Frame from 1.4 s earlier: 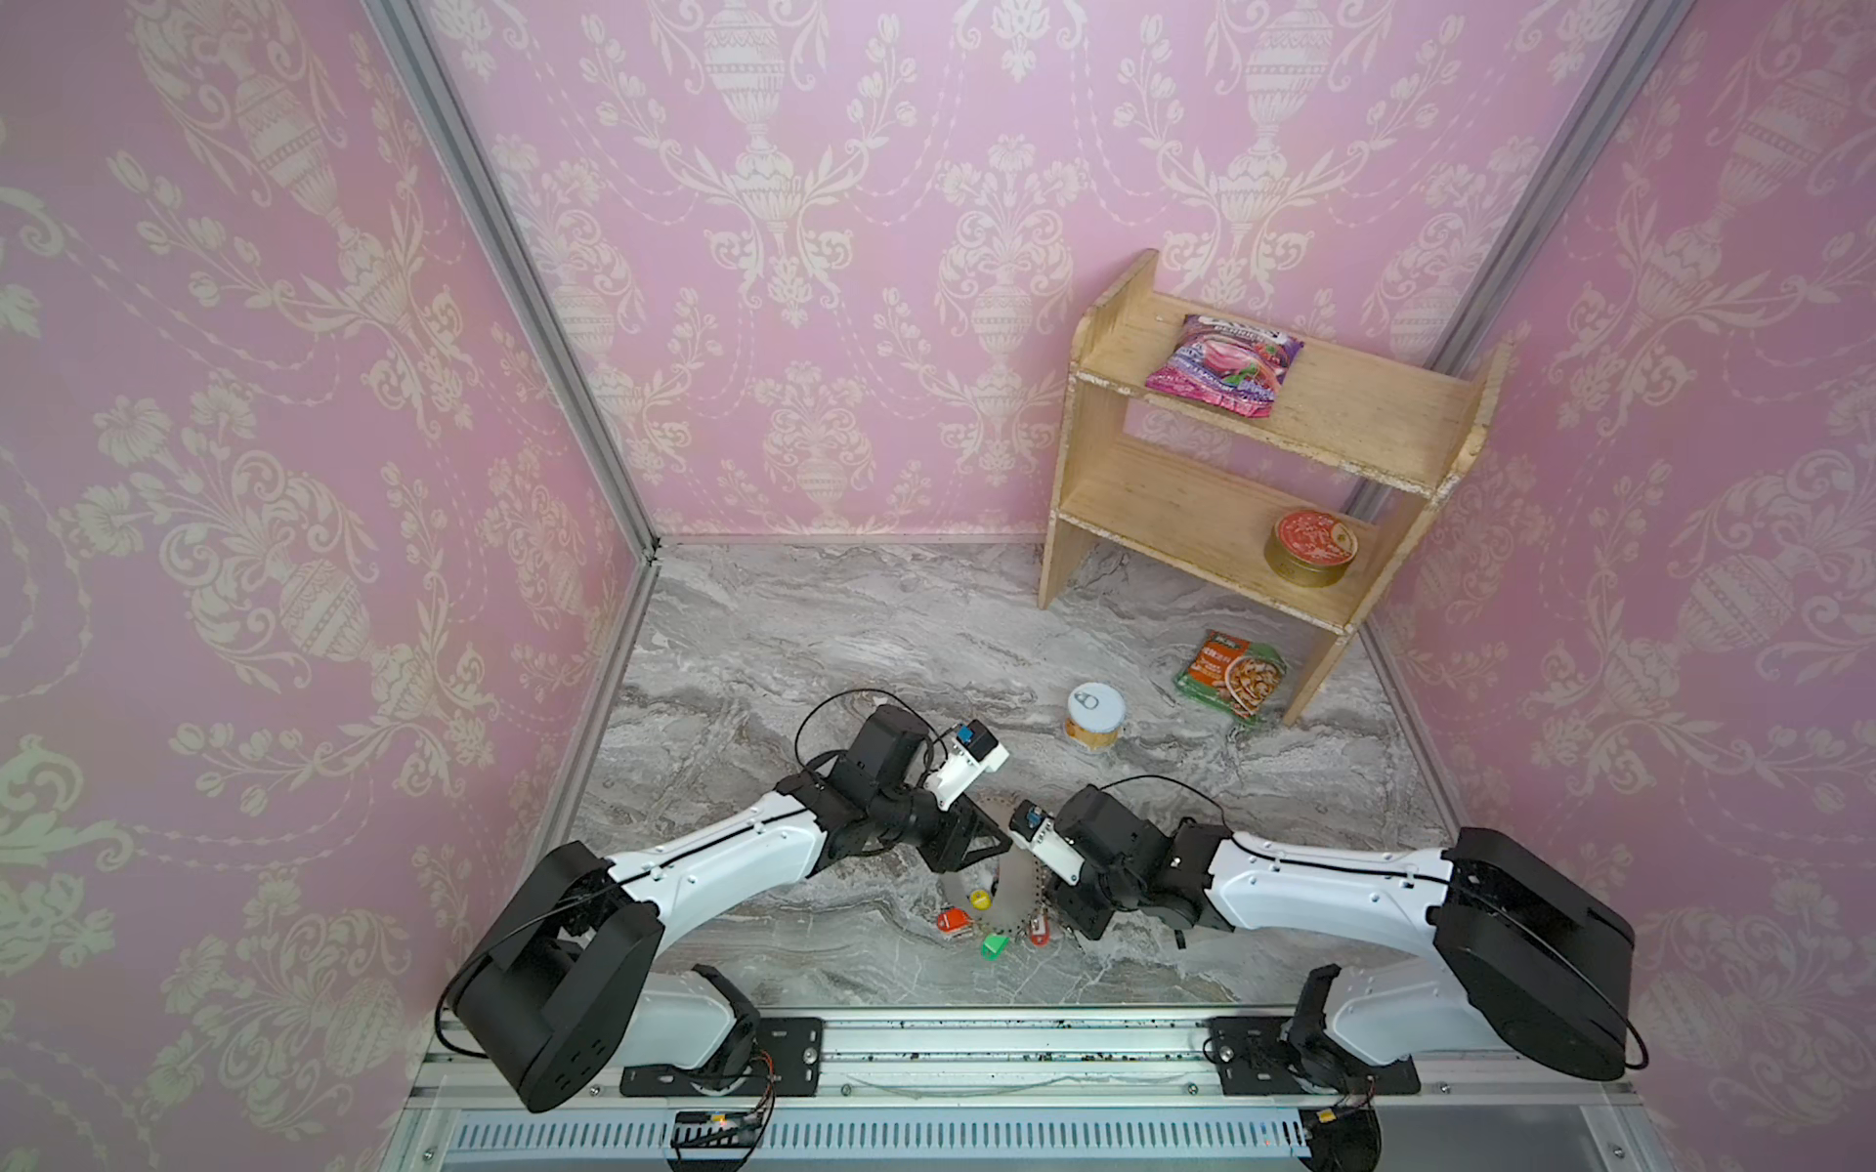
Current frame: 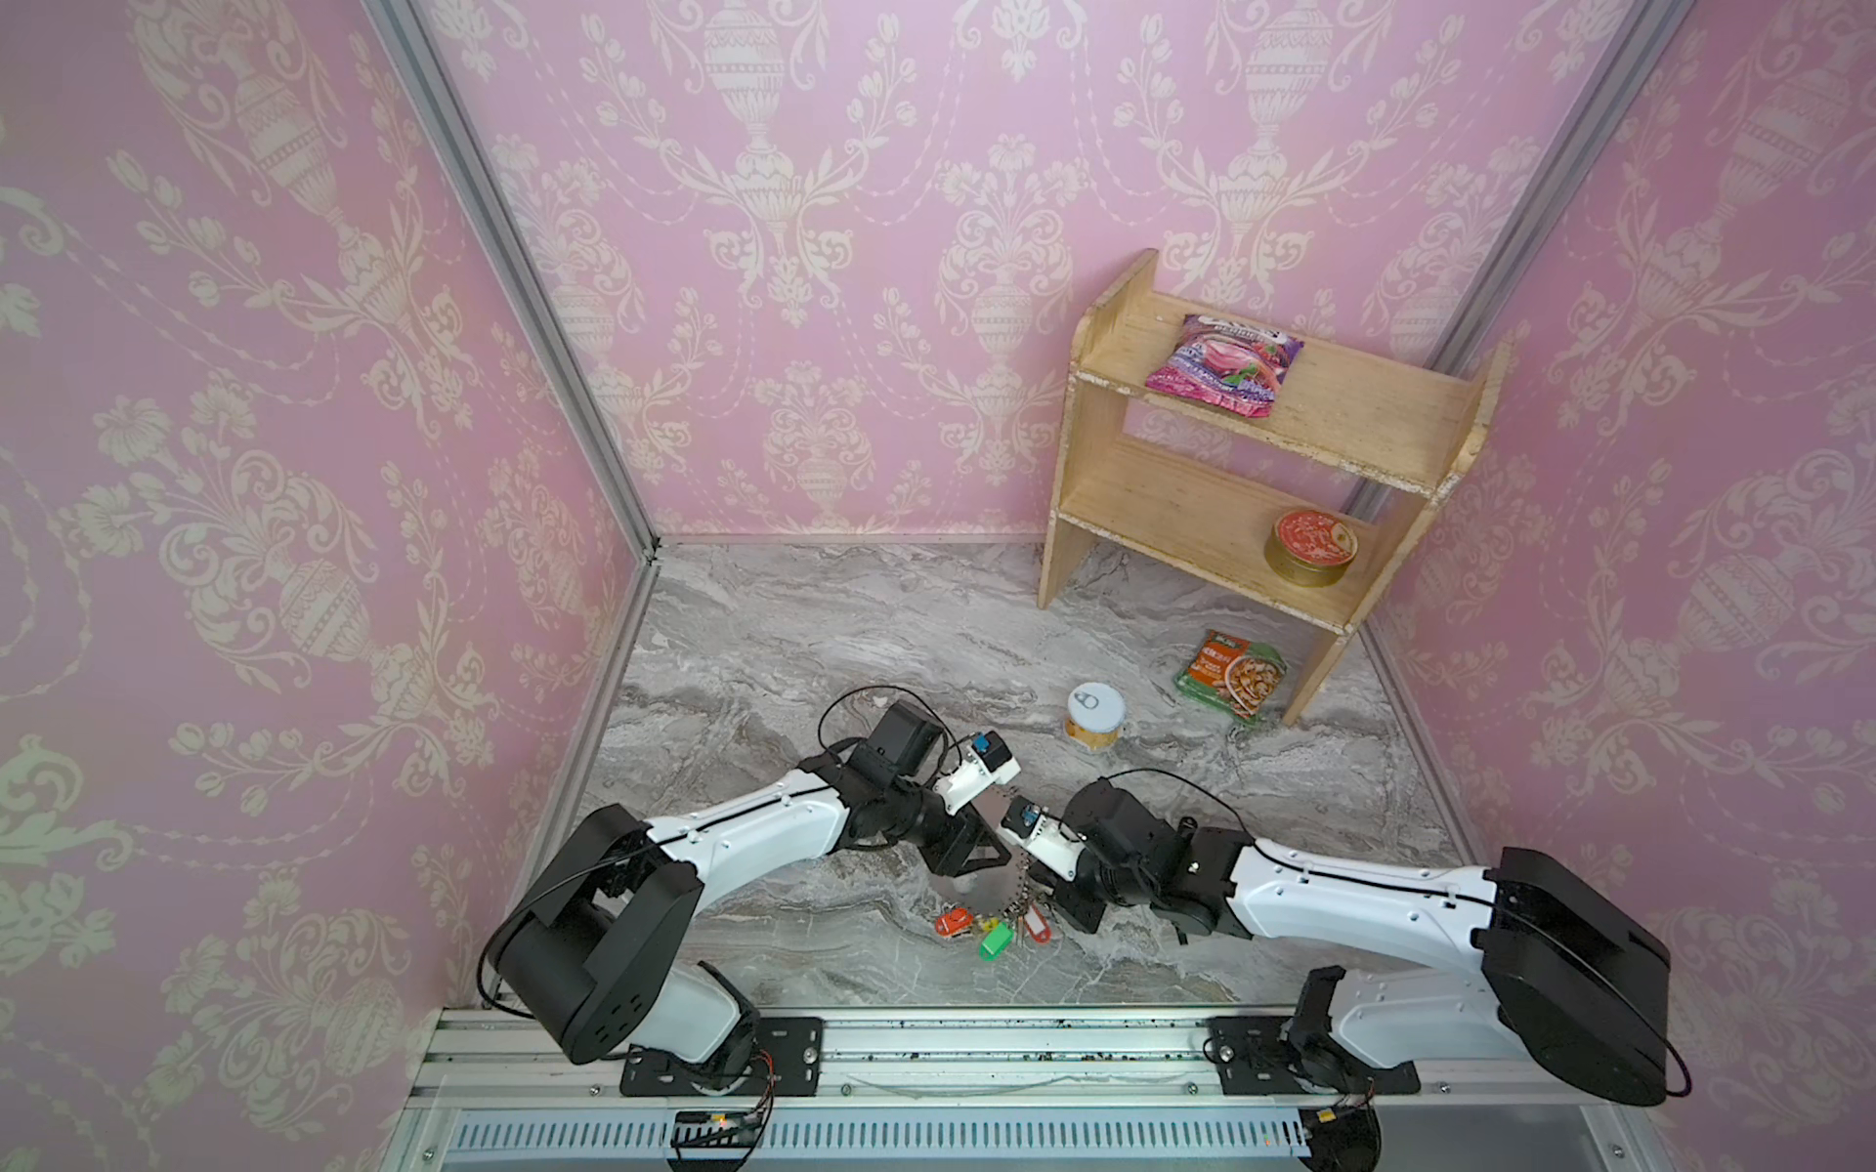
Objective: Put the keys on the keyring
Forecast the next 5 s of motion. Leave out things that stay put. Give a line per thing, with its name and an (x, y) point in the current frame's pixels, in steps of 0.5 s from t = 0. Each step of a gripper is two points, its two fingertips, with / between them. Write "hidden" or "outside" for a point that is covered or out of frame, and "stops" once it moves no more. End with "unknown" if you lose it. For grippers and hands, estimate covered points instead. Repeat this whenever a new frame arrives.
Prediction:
robot's left gripper: (994, 841)/(1007, 860) (1000, 846)/(1008, 866) (1010, 845)/(1015, 862) (1014, 847)/(1017, 866) (1017, 851)/(1019, 863) (1023, 855)/(1024, 863) (1024, 869)/(1026, 880) (1024, 882)/(1024, 882) (1022, 883)/(1025, 898) (1013, 861)/(1018, 883) (1023, 851)/(1029, 881)
robot's right gripper: (1031, 874)/(1031, 874) (1029, 881)/(1029, 881) (1032, 873)/(1032, 873) (1029, 867)/(1029, 867) (1029, 868)/(1029, 868) (1031, 867)/(1031, 867) (1030, 864)/(1030, 864) (1029, 854)/(1030, 851) (1052, 859)/(1068, 840) (1062, 855)/(1081, 834) (1068, 851)/(1088, 830)

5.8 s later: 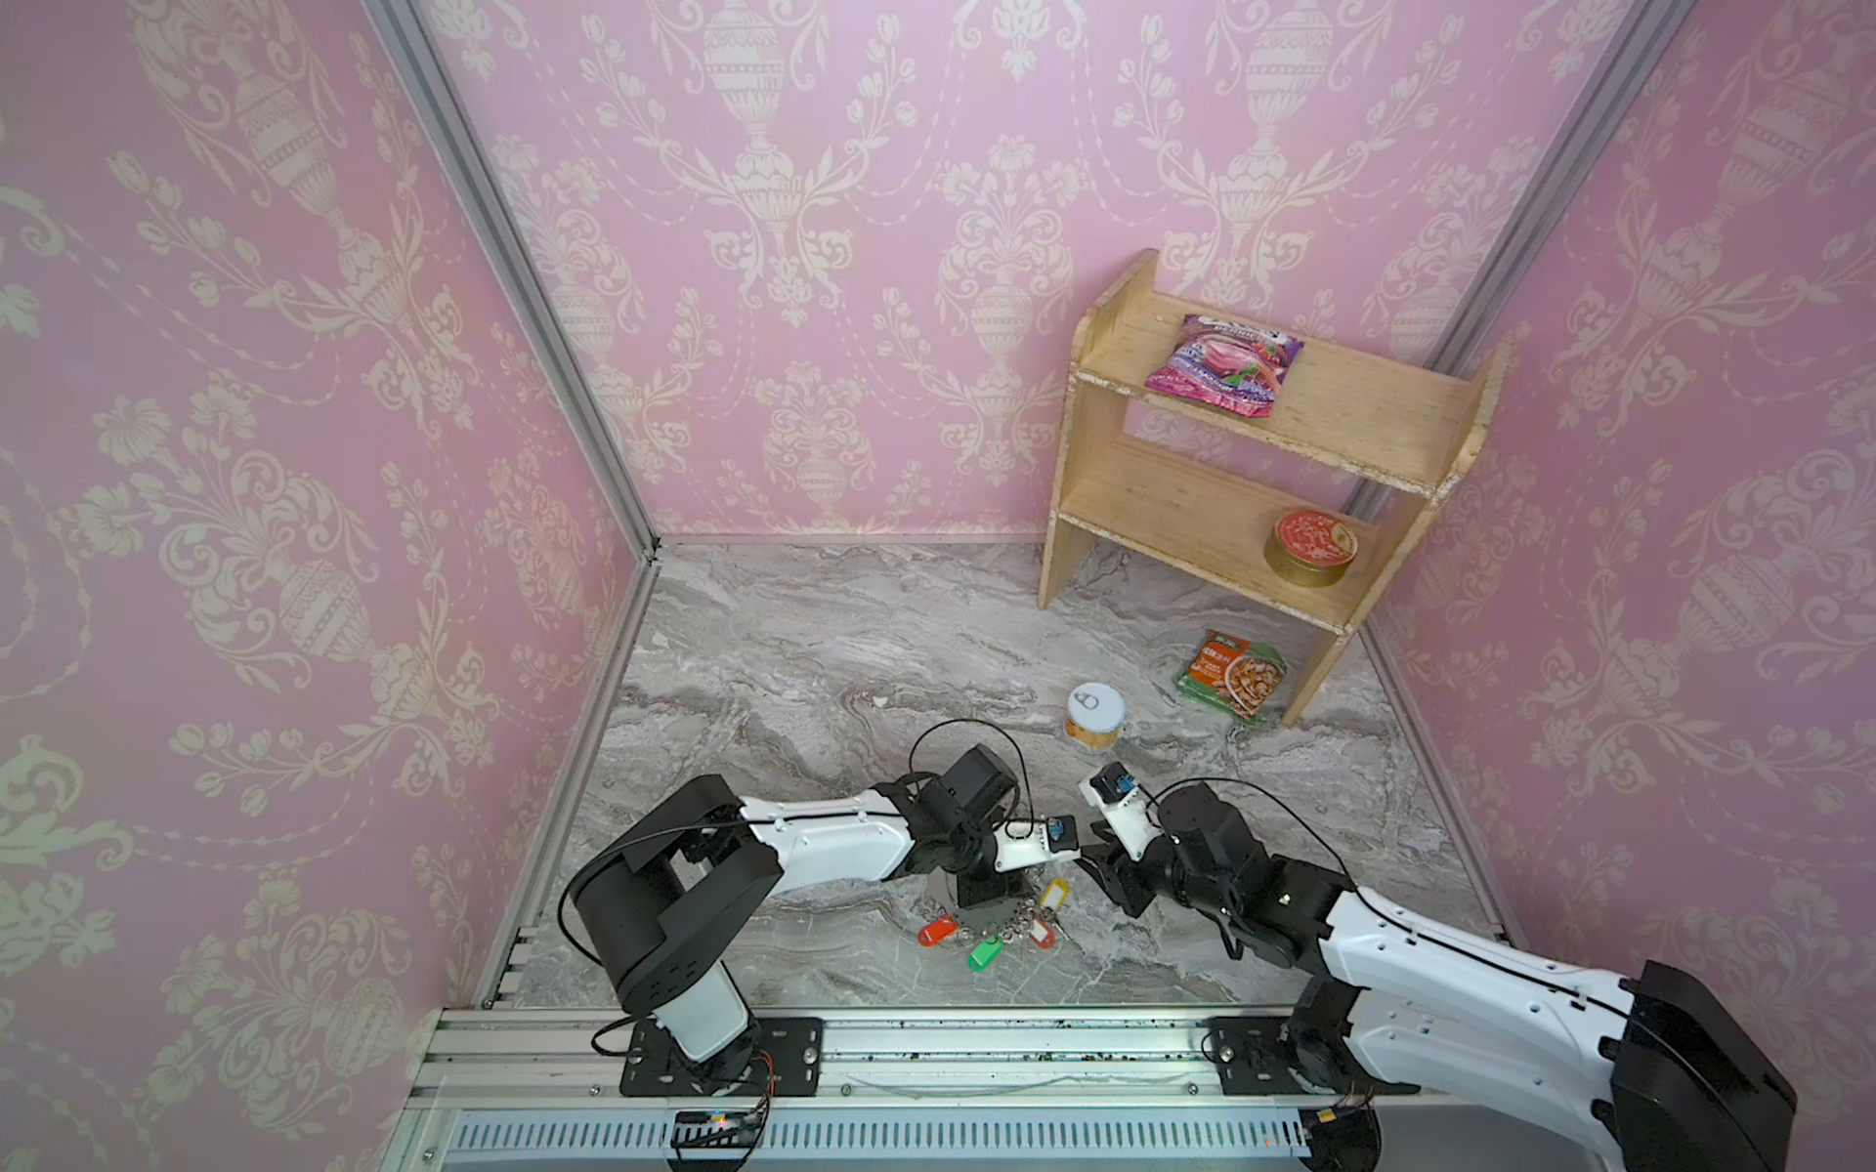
robot's right gripper: (1071, 852)/(1091, 831) (1073, 847)/(1093, 826) (1075, 848)/(1095, 828) (1076, 847)/(1095, 827) (1076, 846)/(1095, 827) (1078, 845)/(1097, 825) (1082, 848)/(1105, 830) (1048, 879)/(1073, 859) (1013, 882)/(1040, 865) stops

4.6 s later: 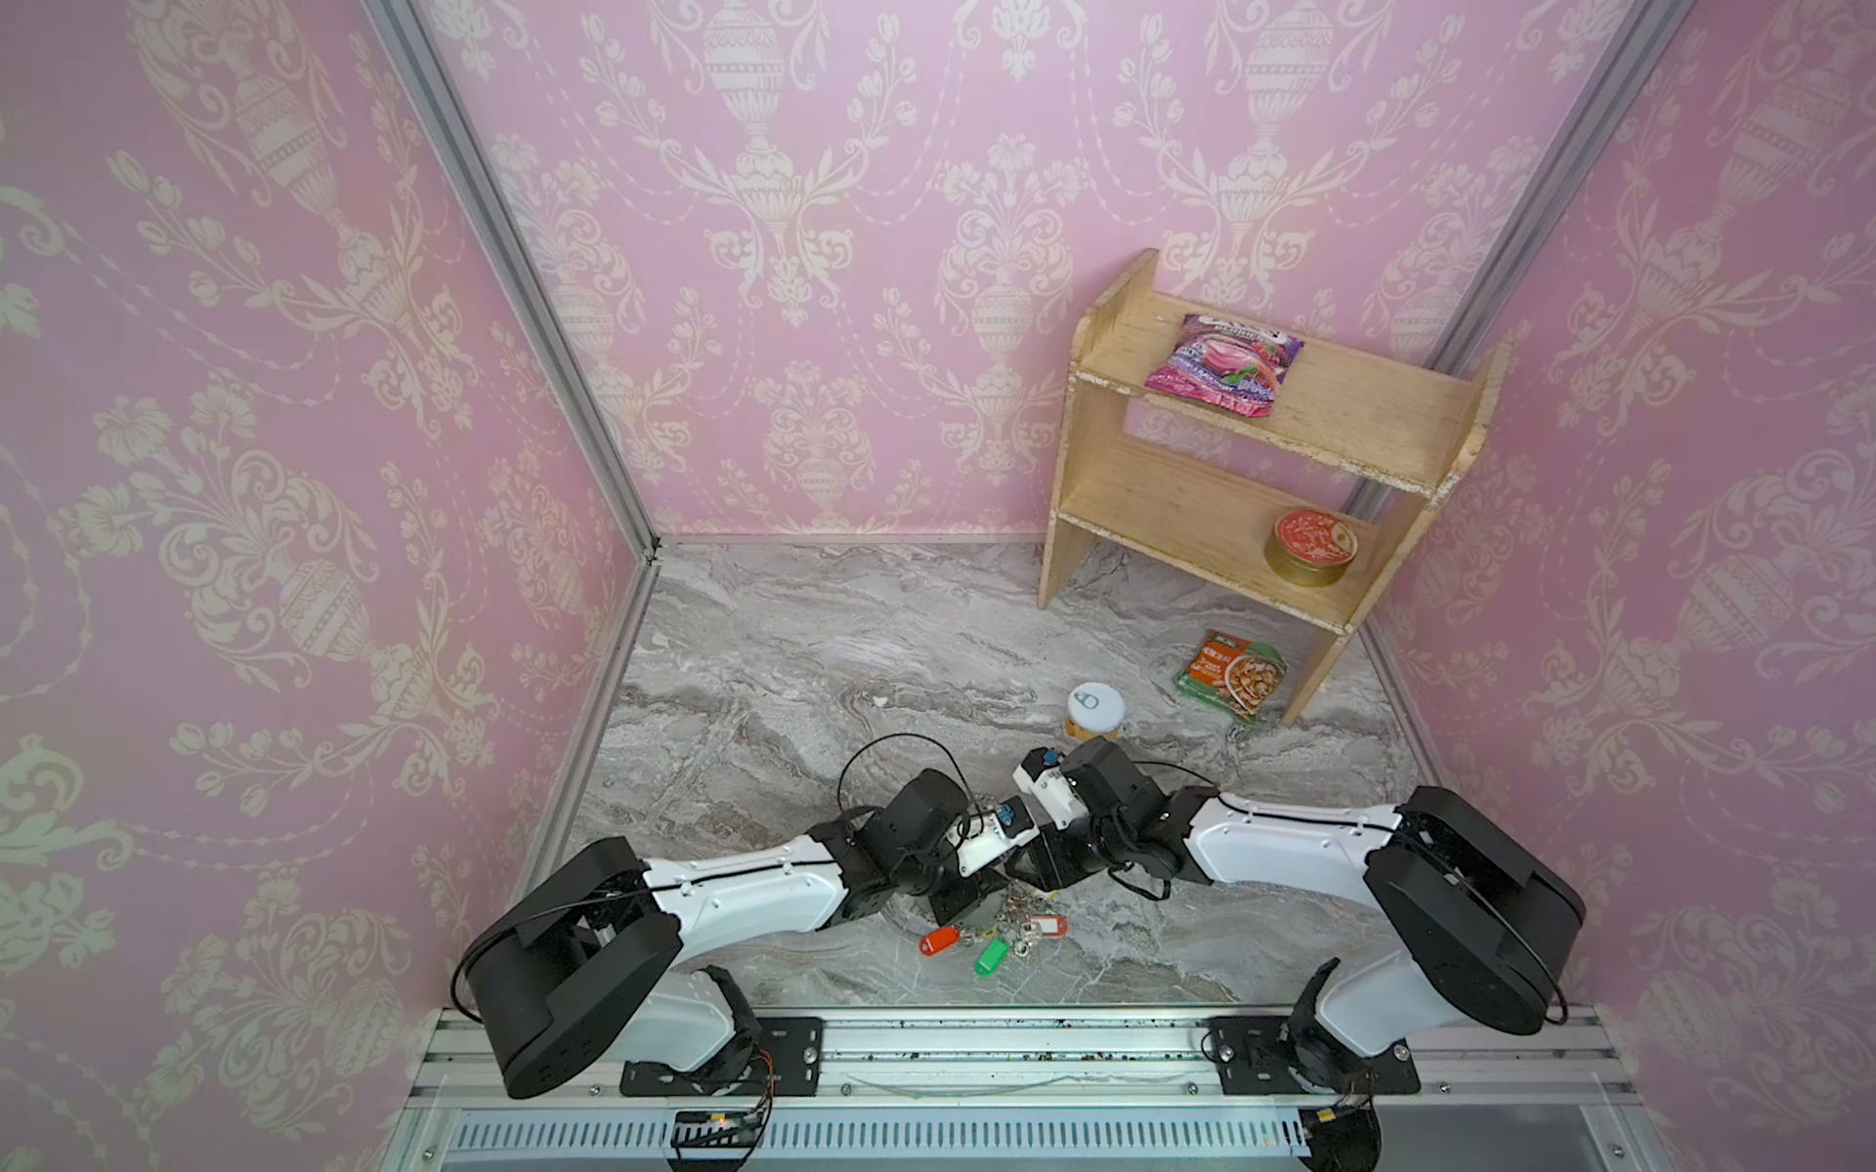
robot's left gripper: (997, 864)/(1005, 884) (984, 853)/(995, 874) (973, 847)/(986, 869) (972, 845)/(987, 869) (971, 843)/(987, 867) (971, 841)/(987, 866) (969, 838)/(985, 863) (972, 841)/(988, 871) (976, 855)/(988, 889) (986, 843)/(996, 872) (999, 851)/(1003, 867)

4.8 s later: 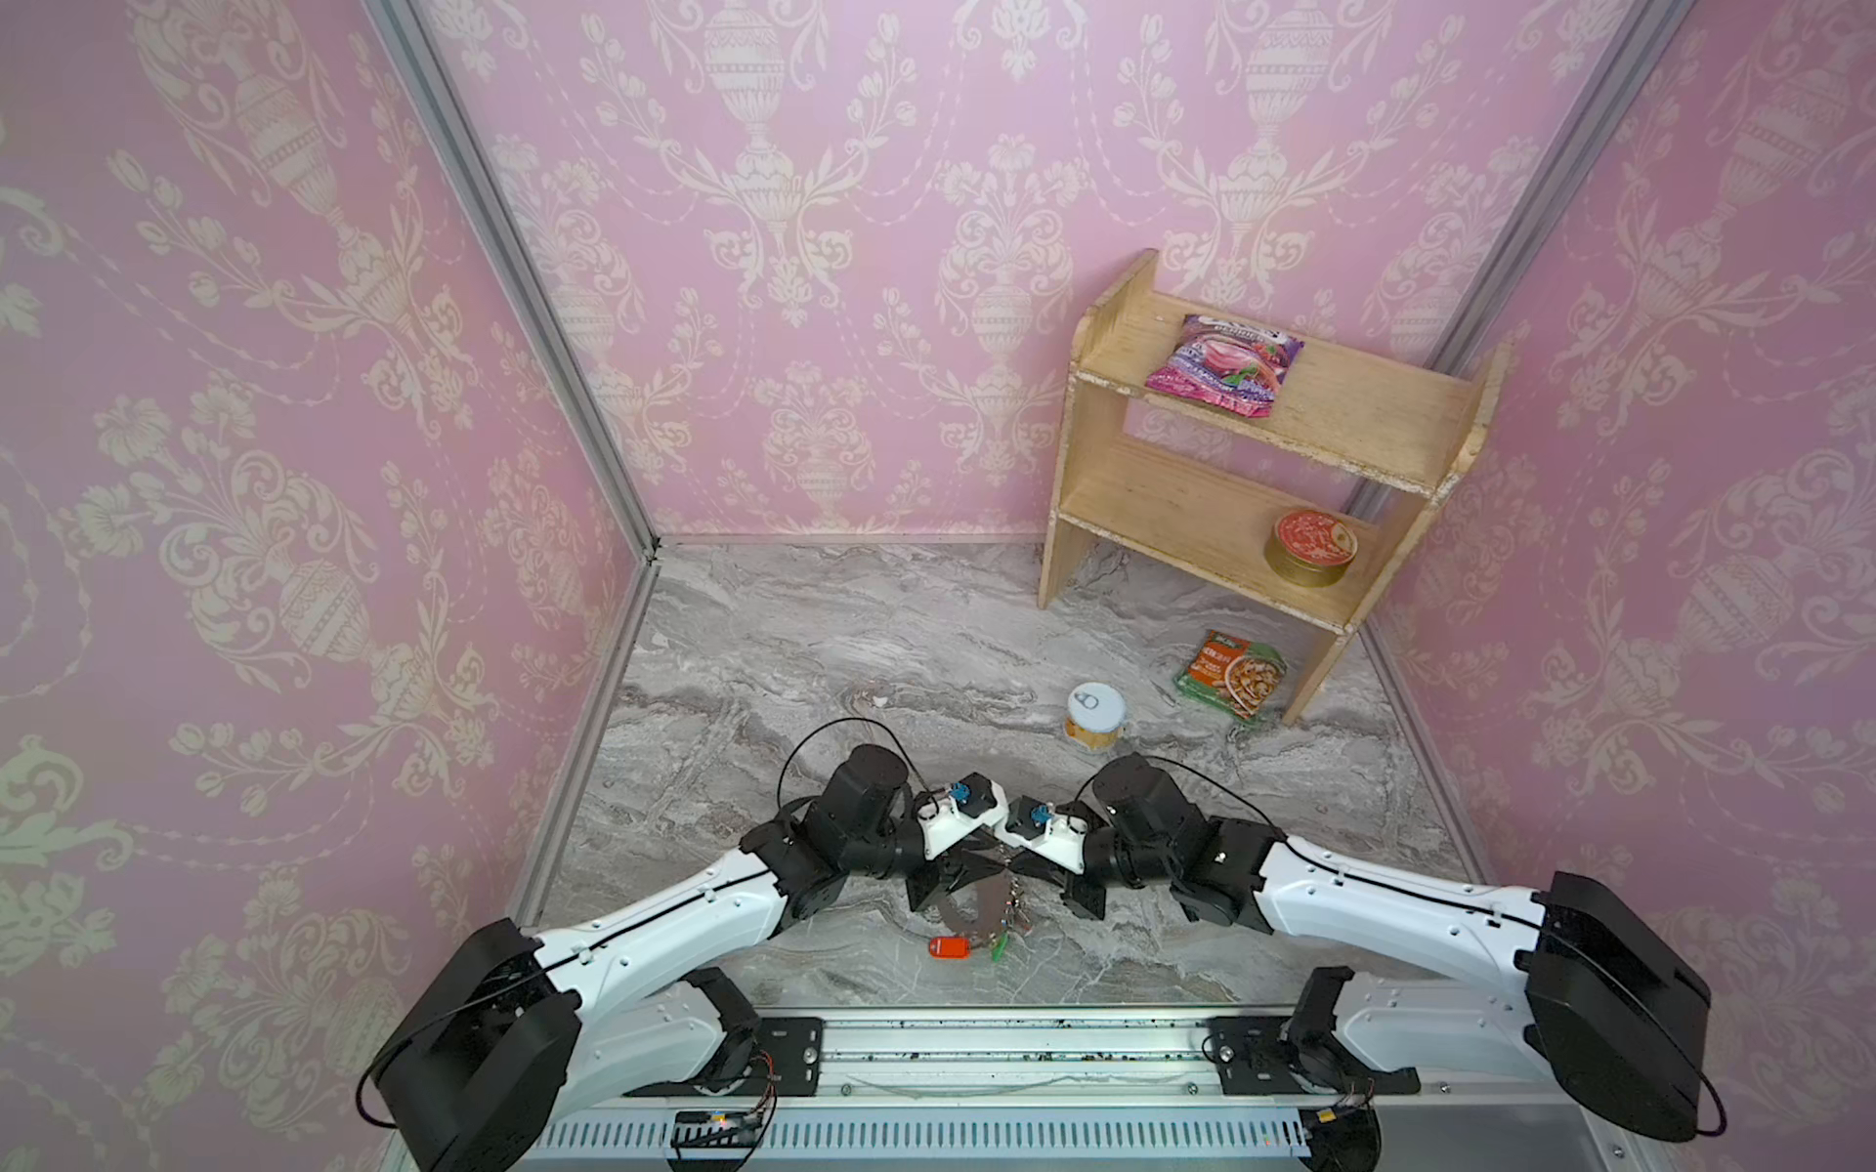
robot's left gripper: (996, 847)/(1002, 870) (1001, 853)/(1004, 866) (1004, 850)/(1008, 864) (1010, 840)/(1015, 858) (1003, 832)/(1008, 848) (998, 834)/(1001, 843) (994, 840)/(995, 842) (982, 848)/(983, 849) (966, 844)/(966, 846) (953, 861)/(954, 863) (946, 877)/(946, 878)
robot's right gripper: (1009, 867)/(1009, 867) (1008, 864)/(1008, 864) (1008, 861)/(1008, 861) (1007, 847)/(1007, 847) (1005, 839)/(1005, 839) (1005, 837)/(1005, 837) (1004, 839)/(1004, 839) (1010, 839)/(1024, 799) (1037, 826)/(1083, 773) (1063, 808)/(1125, 779) (1130, 801)/(1204, 812)

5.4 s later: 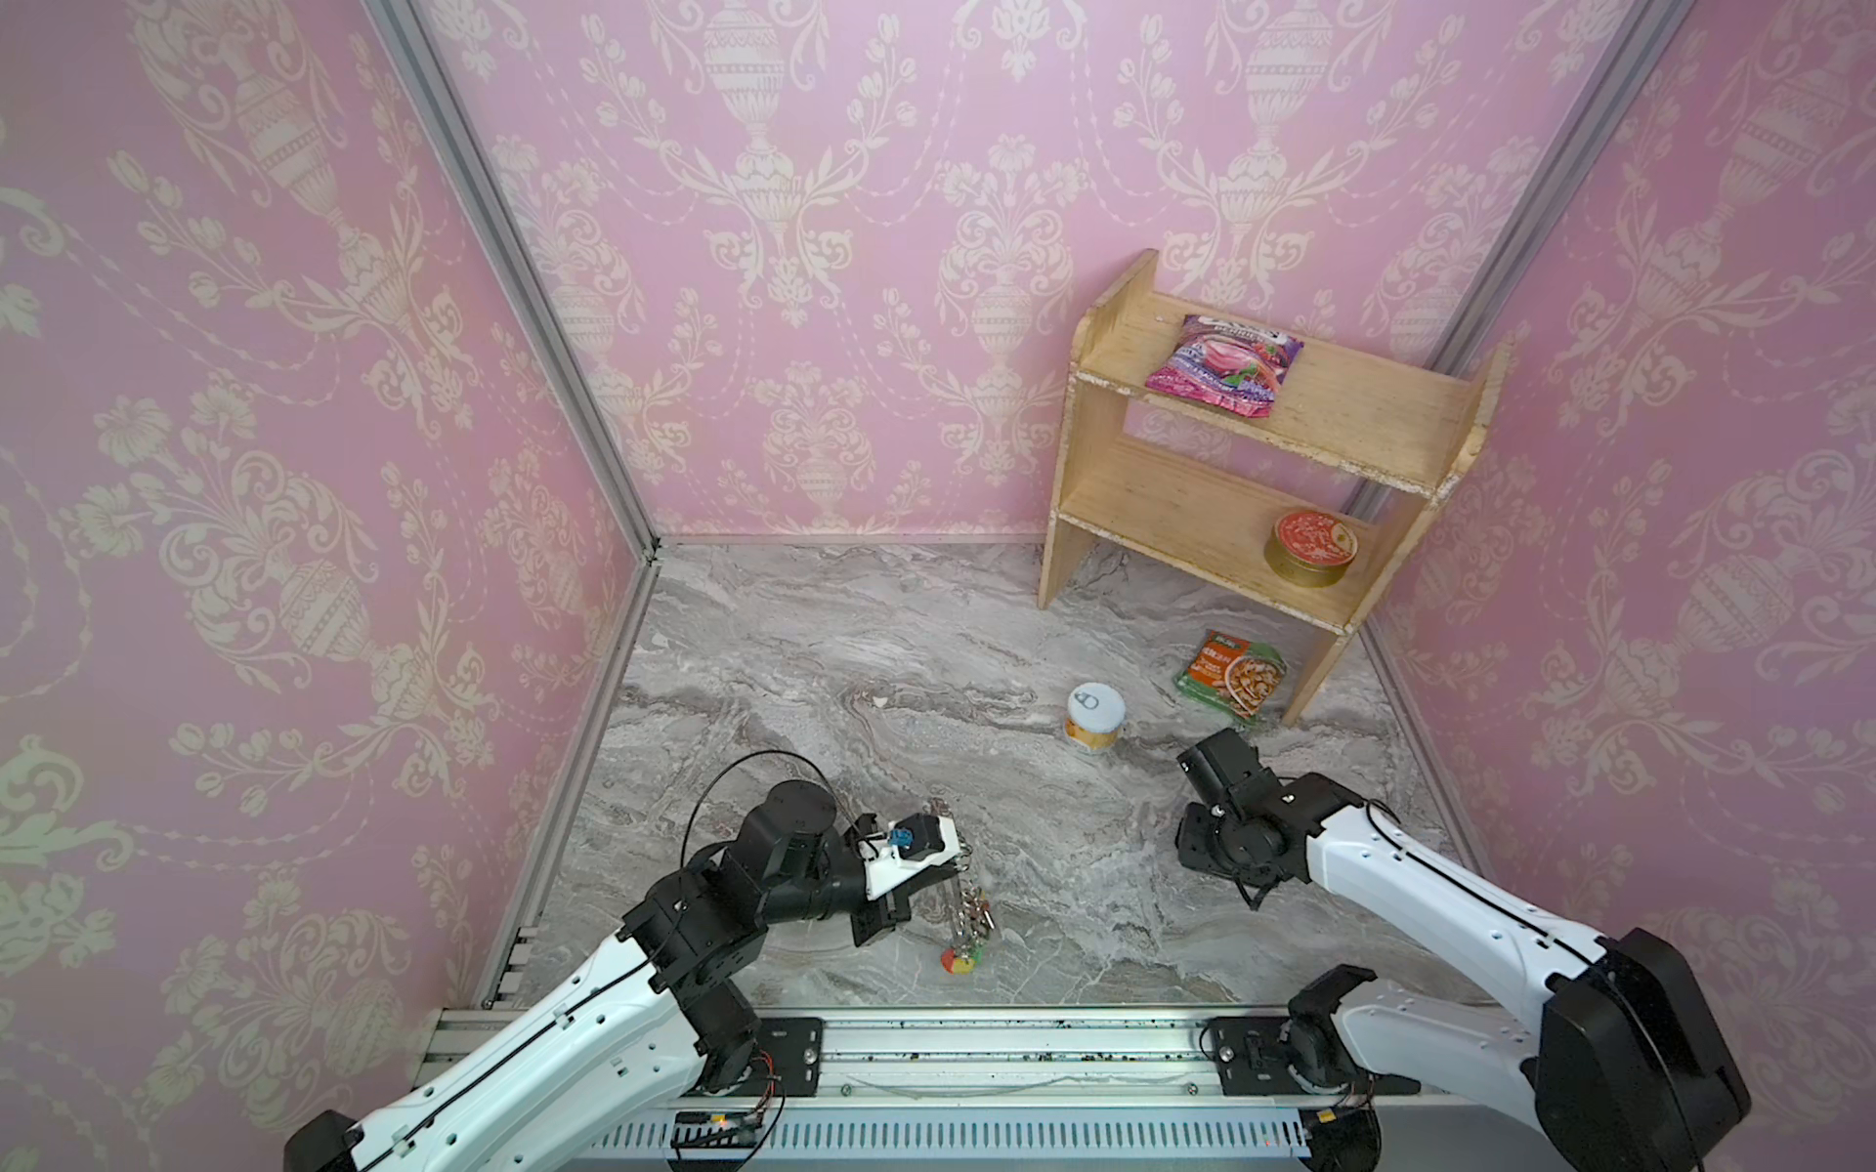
robot's right gripper: (1190, 848)/(1221, 857) (1180, 848)/(1197, 852) (1132, 817)/(1168, 821) (1132, 804)/(1174, 807) (1145, 842)/(1188, 851) (1111, 861)/(1157, 872) (1151, 830)/(1186, 833) (1150, 838)/(1178, 837) stops

